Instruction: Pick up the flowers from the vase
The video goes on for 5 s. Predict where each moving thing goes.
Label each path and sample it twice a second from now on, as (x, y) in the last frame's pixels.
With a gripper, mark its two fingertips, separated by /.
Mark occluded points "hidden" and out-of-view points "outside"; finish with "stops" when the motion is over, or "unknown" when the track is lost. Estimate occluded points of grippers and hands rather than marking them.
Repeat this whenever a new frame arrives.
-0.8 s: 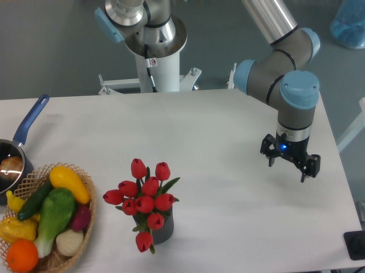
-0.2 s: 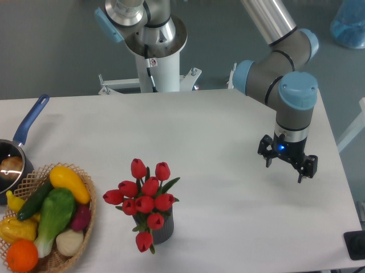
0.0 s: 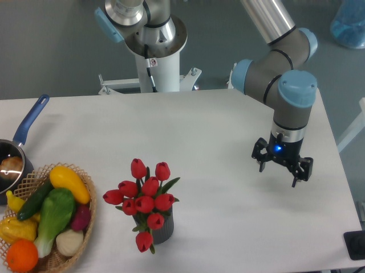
red tulip bouquet: (145, 202) (145, 202) (145, 202) (145, 202) (144, 201) (144, 198) (146, 185) (157, 165) (209, 145) (261, 126) (288, 161)
gripper: (295, 183)/(265, 169) (249, 200)/(219, 182) (207, 203)/(178, 178) (174, 209)/(149, 181) (149, 207)/(142, 198) (151, 201)/(151, 201) (152, 191)/(152, 191) (157, 170)/(157, 170) (164, 150)/(164, 150) (253, 131)/(253, 131) (290, 160)/(290, 160)

